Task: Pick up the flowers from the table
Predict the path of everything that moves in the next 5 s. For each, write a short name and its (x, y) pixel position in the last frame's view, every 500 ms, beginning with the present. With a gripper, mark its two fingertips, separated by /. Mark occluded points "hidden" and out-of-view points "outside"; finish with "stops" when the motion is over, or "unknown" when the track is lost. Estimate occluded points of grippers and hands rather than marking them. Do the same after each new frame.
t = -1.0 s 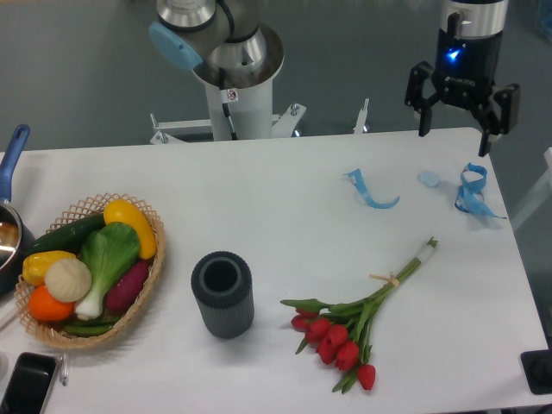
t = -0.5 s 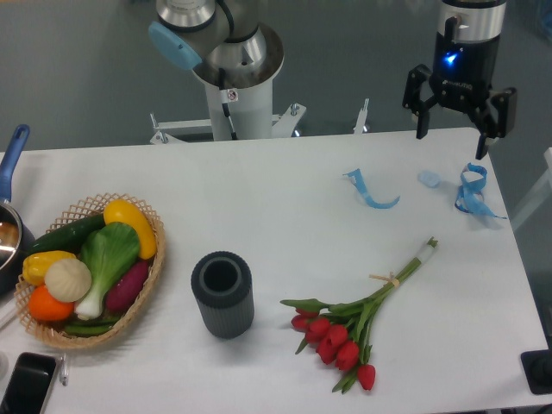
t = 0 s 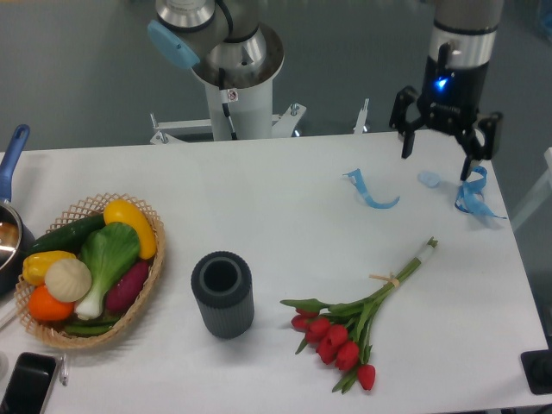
red tulip bouquet: (360, 316) (360, 316) (360, 316) (360, 316) (360, 316) (360, 316) (360, 316) (364, 319) (372, 326) (398, 325) (419, 295)
gripper: (462, 175)/(408, 155) (427, 231)/(379, 206) (414, 278)/(368, 252) (405, 304)/(362, 277) (394, 315)/(355, 288) (391, 316)/(352, 289) (387, 318)/(356, 296) (376, 313)/(364, 304) (380, 313)/(370, 306) (409, 311)/(396, 305) (420, 302)/(404, 296)

